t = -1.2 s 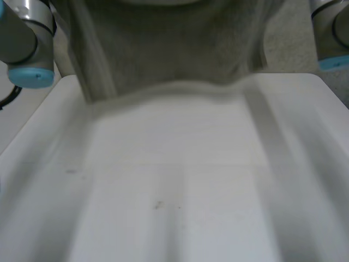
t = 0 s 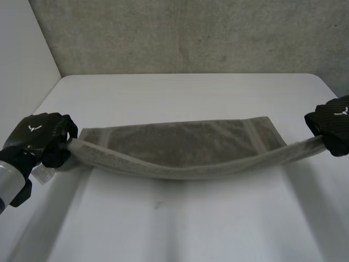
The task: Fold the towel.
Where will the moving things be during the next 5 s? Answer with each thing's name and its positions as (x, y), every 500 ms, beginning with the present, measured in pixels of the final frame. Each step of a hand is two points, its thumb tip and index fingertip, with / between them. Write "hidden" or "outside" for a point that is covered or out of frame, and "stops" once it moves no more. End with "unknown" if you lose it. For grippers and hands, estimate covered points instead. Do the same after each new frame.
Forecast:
gray towel: (187, 150) (177, 147) (177, 144) (177, 145) (177, 145) (177, 145) (201, 148) (229, 151) (217, 151) (205, 151) (194, 151)
left robot hand: (70, 150)/(75, 136) (83, 142)/(87, 127) (93, 141)/(99, 114) (80, 130)/(80, 83) (80, 142)/(78, 94) (80, 154)/(76, 105) (81, 157)/(77, 108) (83, 159)/(80, 110) (101, 152)/(101, 100) (120, 145)/(123, 90) (138, 138)/(145, 81)
right robot hand: (324, 143)/(315, 134) (268, 121)/(257, 108) (264, 122)/(251, 99) (283, 106)/(267, 65) (285, 134)/(273, 106) (287, 162)/(278, 147) (322, 146)/(317, 135) (299, 99)/(293, 85) (283, 110)/(276, 95) (267, 121)/(258, 105) (251, 132)/(240, 116)

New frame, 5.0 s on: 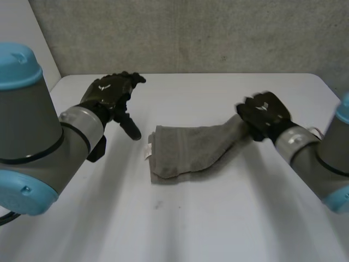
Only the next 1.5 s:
gray towel: (194, 151) (181, 153) (182, 155) (182, 157)
left robot hand: (138, 138)/(145, 81) (143, 124)/(150, 65) (161, 140)/(166, 92) (162, 173)/(165, 133)
right robot hand: (251, 132)/(240, 116) (158, 154)/(149, 139) (218, 160)/(205, 116) (206, 172)/(193, 132)

